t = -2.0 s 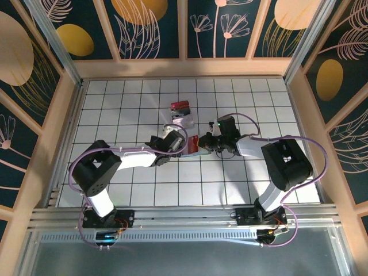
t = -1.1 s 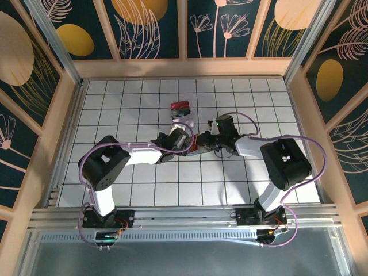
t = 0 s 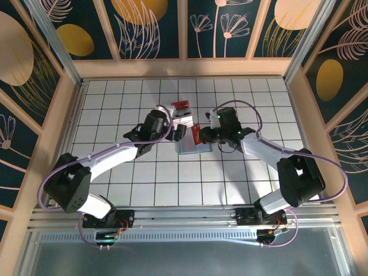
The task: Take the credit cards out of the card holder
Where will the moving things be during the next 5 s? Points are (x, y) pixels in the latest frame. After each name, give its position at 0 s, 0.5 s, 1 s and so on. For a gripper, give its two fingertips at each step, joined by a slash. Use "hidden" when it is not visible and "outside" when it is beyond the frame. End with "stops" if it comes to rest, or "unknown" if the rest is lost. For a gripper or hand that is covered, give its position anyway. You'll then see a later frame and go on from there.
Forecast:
red credit card: (197, 135) (191, 137) (190, 137) (189, 136) (182, 126) (177, 117) (178, 116) (179, 118) (181, 126) (182, 131) (182, 127)
robot's left gripper: (164, 120)/(183, 126) (173, 118)/(184, 126) (182, 128)/(186, 133) (184, 131)/(184, 131) (174, 125)/(174, 125) (169, 116)/(169, 116) (169, 114)/(169, 114) (163, 101)/(176, 107) (174, 107)/(181, 119) (178, 119)/(181, 129) (181, 126)/(181, 126)
robot's right gripper: (199, 135)/(199, 135) (192, 138)/(192, 138) (190, 138)/(190, 138) (190, 136)/(191, 136) (197, 123)/(202, 121) (186, 121)/(190, 120) (181, 115)/(181, 114) (184, 115)/(184, 115) (185, 125)/(185, 125) (185, 130)/(185, 130) (187, 129)/(187, 128)

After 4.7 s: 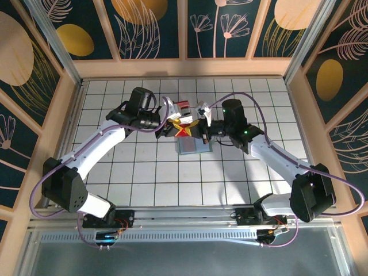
red credit card: (183, 131) (182, 125) (178, 104) stops
robot's left gripper: (180, 123)/(181, 129) (179, 123)/(179, 123) (174, 102)/(174, 102) (177, 100)/(177, 100) (177, 102)/(177, 102) (177, 103)/(177, 103) (178, 103)/(178, 105) (178, 97)/(179, 102) (159, 90)/(170, 103) (122, 100)/(144, 100) (114, 111)/(135, 105)
robot's right gripper: (186, 130)/(186, 129) (189, 125)/(192, 121) (207, 108)/(216, 106) (208, 105)/(228, 104) (211, 103)/(231, 104) (211, 103)/(231, 104) (211, 103)/(231, 104) (212, 103)/(232, 105) (200, 120)/(215, 121) (183, 142)/(194, 141) (181, 146)/(193, 145)

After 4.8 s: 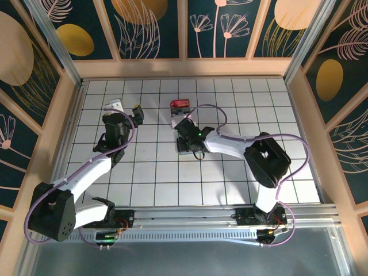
robot's left gripper: (114, 111)/(135, 106) (116, 112)/(136, 105) (119, 113)/(138, 107) (119, 113)/(139, 107) (120, 113)/(139, 107) (119, 113)/(139, 107) (119, 113)/(139, 107) (120, 113)/(140, 107) (136, 121)/(157, 120) (152, 138)/(172, 142) (153, 145)/(173, 148)
robot's right gripper: (182, 145)/(193, 144) (181, 147)/(194, 146) (181, 148)/(192, 146) (179, 153)/(187, 151) (180, 152)/(189, 150) (181, 151)/(191, 148) (188, 149)/(197, 147) (198, 140)/(206, 139) (201, 141)/(209, 140) (204, 135)/(211, 136) (192, 139)/(196, 140)

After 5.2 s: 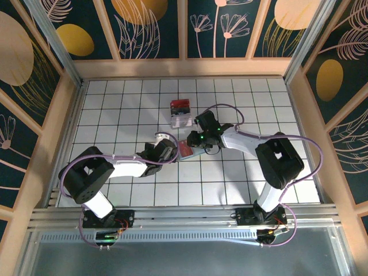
robot's right gripper: (189, 143)/(193, 144) (188, 147)/(192, 148) (186, 147)/(190, 148) (185, 146)/(188, 147) stops

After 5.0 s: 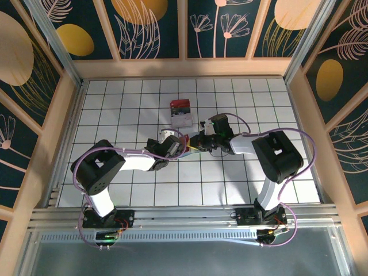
red credit card: (185, 143) (189, 143) (193, 141) (194, 137) (191, 133) (188, 131) (187, 129) (187, 126) (176, 117) (171, 114) (168, 112)
robot's left gripper: (154, 142)/(173, 146) (155, 142)/(173, 146) (155, 142)/(174, 146) (162, 131)/(182, 137) (168, 115)/(185, 122) (179, 121)/(189, 129) (184, 126)/(189, 130) (187, 125)/(187, 125) (175, 116)/(175, 116) (171, 114)/(171, 114) (168, 111)/(168, 111)
robot's right gripper: (188, 145)/(188, 145) (193, 145)/(193, 145) (197, 143)/(197, 143) (198, 138)/(198, 138) (195, 135)/(195, 135) (192, 134)/(192, 134) (192, 132)/(192, 132) (193, 128)/(193, 128) (195, 125)/(200, 125) (178, 116)/(181, 115) (175, 116)/(176, 115)

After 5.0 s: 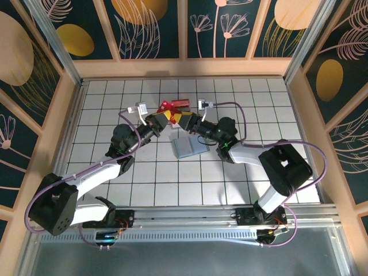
red credit card: (168, 112) (167, 109) (176, 109) (183, 120) (183, 123) (184, 124) (184, 122) (183, 116) (181, 104) stops
robot's left gripper: (168, 112)/(168, 112) (167, 110)/(167, 110) (157, 92)/(175, 102) (169, 98)/(179, 115) (179, 111)/(181, 123) (180, 116)/(181, 123) (181, 120)/(181, 120) (178, 113)/(178, 113) (177, 101)/(177, 101) stops
robot's right gripper: (175, 116)/(176, 115) (173, 115)/(173, 115) (180, 113)/(180, 113) (190, 123)/(190, 123) (190, 125)/(190, 125) (188, 126)/(188, 125) (189, 126)/(189, 126) (195, 118)/(201, 114) (206, 110)/(226, 106) (216, 105)/(237, 105) (218, 105)/(239, 106)

